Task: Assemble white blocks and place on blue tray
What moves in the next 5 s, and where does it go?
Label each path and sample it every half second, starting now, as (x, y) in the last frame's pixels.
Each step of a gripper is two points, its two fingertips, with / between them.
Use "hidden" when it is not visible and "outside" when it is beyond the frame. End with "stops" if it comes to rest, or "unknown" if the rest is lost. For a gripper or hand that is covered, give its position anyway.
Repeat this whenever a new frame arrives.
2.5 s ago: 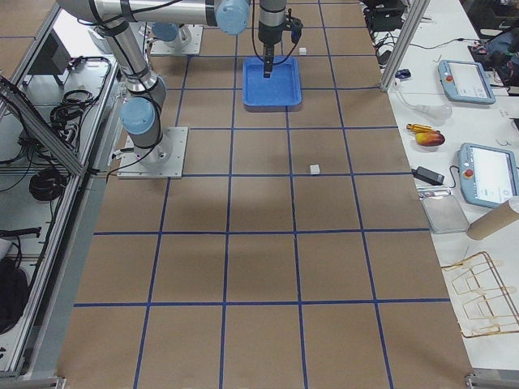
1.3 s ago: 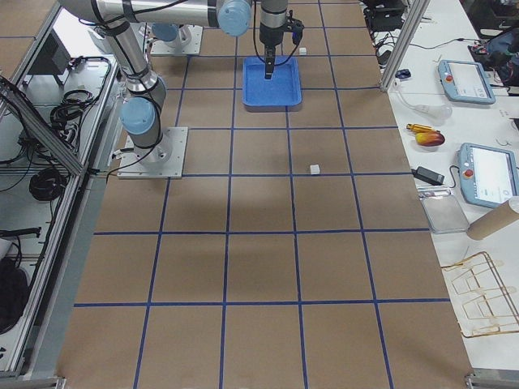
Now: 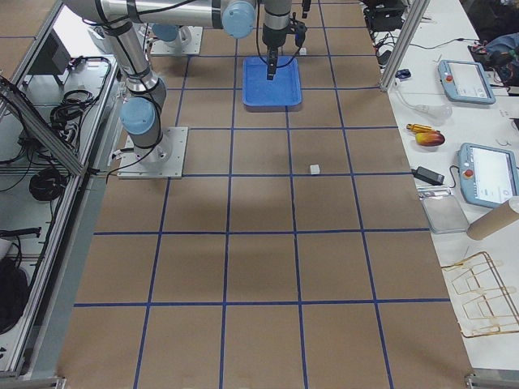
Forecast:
small white block: (302, 51) hidden hidden hidden hidden (302, 51) (302, 51) (302, 51) (302, 51) (294, 57) (287, 62)
robot's left gripper: (304, 11)/(305, 20) (309, 26)/(310, 36) (307, 39)/(307, 49) (302, 45)/(303, 55) (302, 46)/(303, 56) (303, 47)/(304, 56) (303, 48)/(304, 56) (303, 49)/(304, 55) (304, 50)/(305, 54) (299, 46)/(300, 49) (288, 56)/(289, 60)
robot's right gripper: (270, 63)/(270, 80) (276, 74)/(280, 92) (280, 102)/(293, 121) (288, 130)/(307, 145) (294, 147)/(317, 156) (300, 160)/(324, 164) (304, 164)/(328, 168) (309, 171)/(332, 173) (307, 173)/(329, 174) stops

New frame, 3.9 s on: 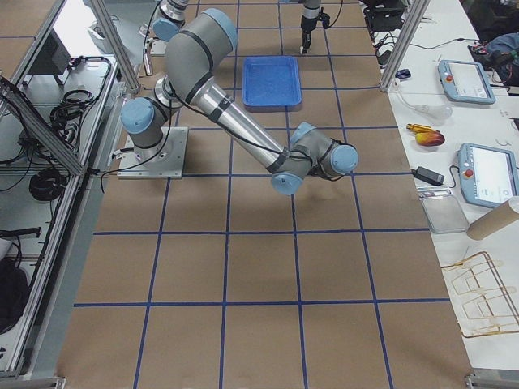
small white block: (302, 50) (295, 56) (288, 61) (281, 67) (275, 75) (272, 79) (270, 80) (269, 80) hidden hidden hidden
robot's left gripper: (304, 50)/(305, 54) (300, 46)/(301, 50) (290, 53)/(291, 58) (281, 69)/(282, 73) (276, 75)/(277, 80) (273, 78)/(273, 82) (270, 79)/(271, 84) (272, 73)/(274, 83) (277, 66)/(280, 75) (276, 70)/(276, 72) (275, 71)/(275, 71)
robot's right gripper: (307, 173)/(330, 174) (307, 170)/(328, 171) (306, 170)/(327, 171) (306, 170)/(326, 171) (305, 172)/(324, 173) (305, 172)/(322, 173) (309, 171)/(318, 172) (310, 164)/(319, 163) (307, 144)/(315, 144) (298, 121)/(307, 122) (285, 103)/(293, 104)

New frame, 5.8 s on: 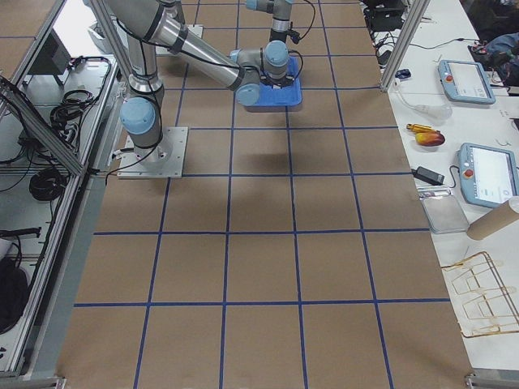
robot's right gripper: (273, 87)/(281, 87) (274, 87)/(281, 88) (272, 87)/(279, 87) (270, 87)/(277, 87) (269, 87)/(276, 87) (267, 87)/(274, 88) (267, 87)/(274, 88) (266, 87)/(273, 88) (264, 86)/(275, 88) (265, 80)/(282, 85) (266, 76)/(281, 87)

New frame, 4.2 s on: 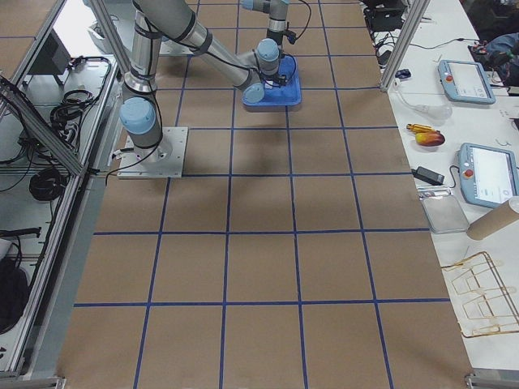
robot's left gripper: (270, 72)/(270, 72) (270, 73)/(270, 73) (269, 74)/(269, 75) (269, 75)/(269, 75) (268, 76)/(268, 76) (267, 77)/(267, 77) (267, 77)/(267, 77) (266, 78)/(266, 78) (268, 73)/(268, 74) (271, 54)/(271, 54) (268, 19)/(268, 19)
robot's right gripper: (263, 83)/(279, 87) (266, 76)/(282, 84) (268, 80)/(281, 93) (274, 74)/(281, 92) (276, 67)/(277, 85) (277, 60)/(274, 78) (275, 54)/(269, 72) (272, 53)/(266, 69) (270, 55)/(265, 70) stops

